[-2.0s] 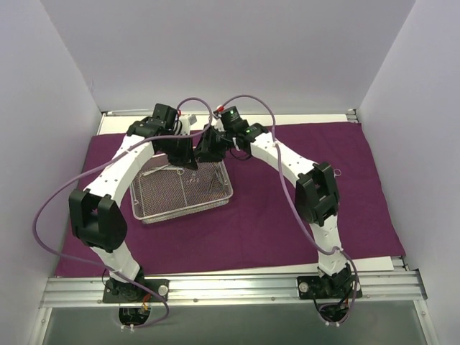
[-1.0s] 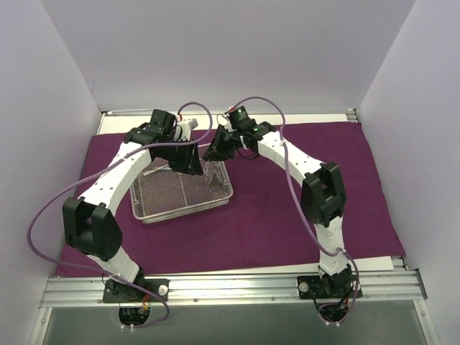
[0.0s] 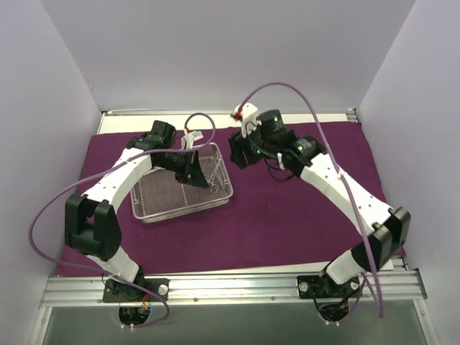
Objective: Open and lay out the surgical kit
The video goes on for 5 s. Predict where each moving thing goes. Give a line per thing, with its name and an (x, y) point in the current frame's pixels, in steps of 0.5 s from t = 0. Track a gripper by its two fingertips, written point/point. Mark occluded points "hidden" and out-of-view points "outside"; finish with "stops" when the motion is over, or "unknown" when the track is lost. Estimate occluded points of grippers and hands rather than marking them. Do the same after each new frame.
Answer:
small steel hemostat clamp: (214, 178) (222, 189) (225, 198) hidden hidden (290, 166) (310, 178) (319, 183) (315, 183) (315, 183) hidden
left gripper: (208, 188)/(209, 186) (215, 202)/(217, 200) (221, 205)/(222, 204) (220, 202)/(221, 201) (215, 199)/(222, 192) (179, 174)/(196, 165) (173, 170)/(192, 162) (176, 171)/(195, 163) (180, 172)/(198, 163) (180, 173)/(196, 166) (179, 174)/(191, 168)
right gripper: (241, 168)/(232, 160) (230, 189)/(227, 179) (221, 198)/(219, 188) (219, 199)/(218, 193) (220, 196)/(219, 194) (286, 175)/(284, 173) (314, 185)/(312, 185) (322, 188)/(320, 187) (319, 188)/(316, 187) (319, 187)/(312, 186) (304, 182)/(296, 180)

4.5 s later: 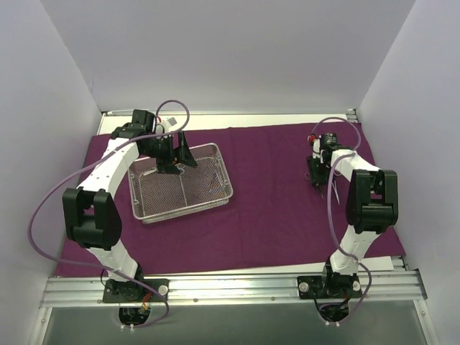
steel surgical scissors: (165, 170) (165, 170) (165, 170) (165, 170) (165, 169) (165, 169) (177, 170) (184, 177) stops
left gripper: (180, 173)/(197, 166) (179, 174)/(191, 168) (178, 174)/(185, 170) (177, 173)/(182, 170) (179, 171)/(182, 169) (180, 171)/(183, 170) (190, 179)/(193, 178) (190, 191)/(193, 189) (179, 180)/(191, 181) stops
right gripper: (321, 188)/(313, 186) (305, 183)/(298, 181) (289, 178)/(282, 175) (280, 178)/(273, 175) (280, 178)/(273, 175) (279, 178)/(272, 175) (275, 178)/(268, 175) stops

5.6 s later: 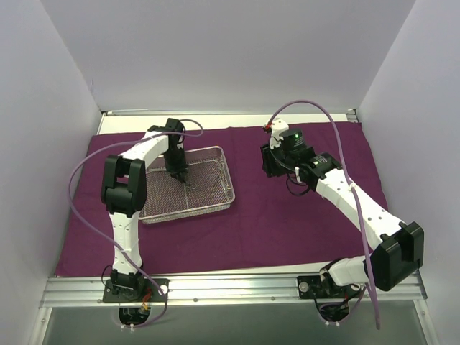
steel surgical scissors: (184, 179) (184, 179) (184, 179) (182, 180) (177, 181) (174, 183) (182, 181) (196, 190) (205, 207) (201, 220) (199, 222)
left gripper: (183, 182)/(185, 180) (177, 180)/(185, 178) (172, 179)/(185, 176) (171, 179)/(184, 176) (174, 178)/(179, 177) (174, 180)/(176, 179) (183, 175)/(186, 174) (197, 182)/(199, 180) (207, 196)/(209, 194) (203, 210)/(205, 207) (202, 211)/(203, 209)
right gripper: (273, 176)/(266, 173) (273, 176)/(266, 173) (273, 176)/(266, 173) (272, 176)/(265, 173) (272, 176)/(265, 173) (272, 176)/(265, 173) (266, 178)/(258, 171) (237, 189)/(232, 178) (237, 200)/(234, 184) (236, 213)/(233, 195) (220, 212)/(216, 195)

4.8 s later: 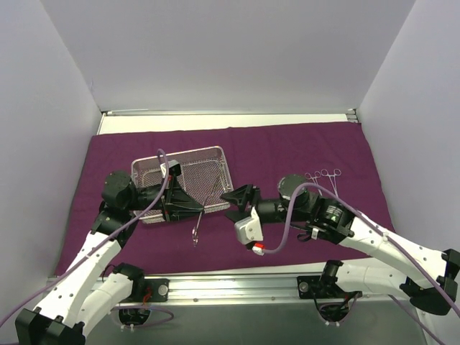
steel surgical scissors: (199, 222) (199, 223) (198, 223) (199, 222) (198, 219) (200, 217) (227, 197) (273, 170) (297, 168) (298, 175) (296, 176)
left gripper: (202, 211)/(203, 209) (202, 211)/(203, 209) (202, 211)/(203, 209) (202, 211)/(204, 209) (203, 209)/(205, 206) (205, 209)/(205, 196) (193, 189)/(200, 167) (169, 169)/(188, 157) (156, 173)/(179, 165) stops
right gripper: (225, 214)/(220, 197) (213, 210)/(209, 193) (206, 208)/(203, 193) (203, 205)/(201, 195) (201, 201)/(200, 196) (204, 202)/(203, 198) (232, 196)/(231, 192) (278, 185)/(275, 184) (301, 189)/(298, 188) (302, 194)/(299, 193) (301, 195)/(298, 194)

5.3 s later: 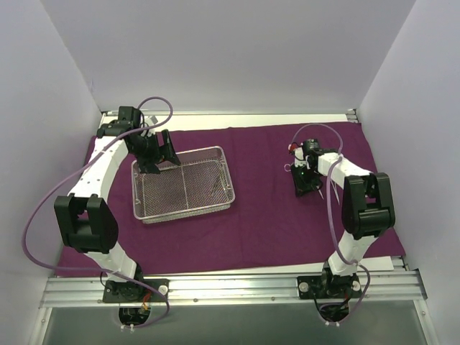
thin steel tweezers: (215, 185) (215, 185) (215, 185) (215, 185) (215, 185) (215, 185) (215, 185) (214, 185) (214, 178) (222, 158) (229, 155)
left gripper: (160, 173)/(180, 165) (160, 173)/(181, 164) (168, 176)/(188, 169) (187, 183)/(205, 181) (199, 188)/(214, 188) (202, 186)/(216, 186) (204, 186)/(217, 185) (208, 187)/(216, 186) (212, 182)/(215, 181) (220, 166)/(222, 164) (228, 161)/(230, 159)
right gripper: (300, 196)/(298, 195) (301, 196)/(296, 196) (303, 185)/(297, 184) (305, 156)/(300, 151) (306, 157)/(302, 151) (307, 162)/(303, 155) (306, 164)/(302, 158) (305, 164)/(301, 157) (289, 159)/(284, 154) (239, 151)/(234, 147) (228, 146)/(224, 142)

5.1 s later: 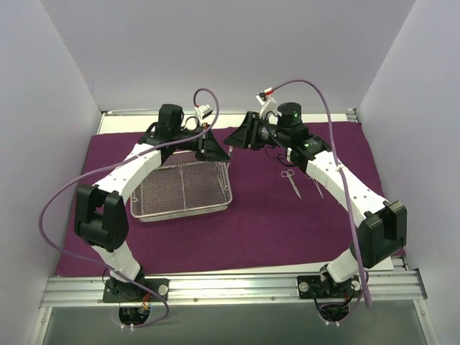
thin steel tweezers: (230, 155) (229, 149) (230, 148) (242, 155) (269, 171) (278, 179) (278, 183) stops
left gripper: (229, 161)/(231, 159) (227, 157)/(229, 155) (230, 155)/(231, 153) (223, 157)/(226, 154) (203, 164)/(210, 159) (197, 167)/(206, 162) (197, 169)/(206, 163) (196, 170)/(205, 165) (193, 176)/(206, 170) (202, 182)/(210, 179) (209, 177)/(217, 174)
right gripper: (228, 145)/(224, 142) (231, 147)/(227, 143) (229, 145)/(228, 142) (239, 151)/(238, 149) (269, 168)/(267, 167) (278, 176)/(276, 176) (278, 181)/(276, 181) (280, 181)/(274, 181) (282, 175)/(272, 175) (295, 157)/(286, 157) (304, 161)/(295, 160)

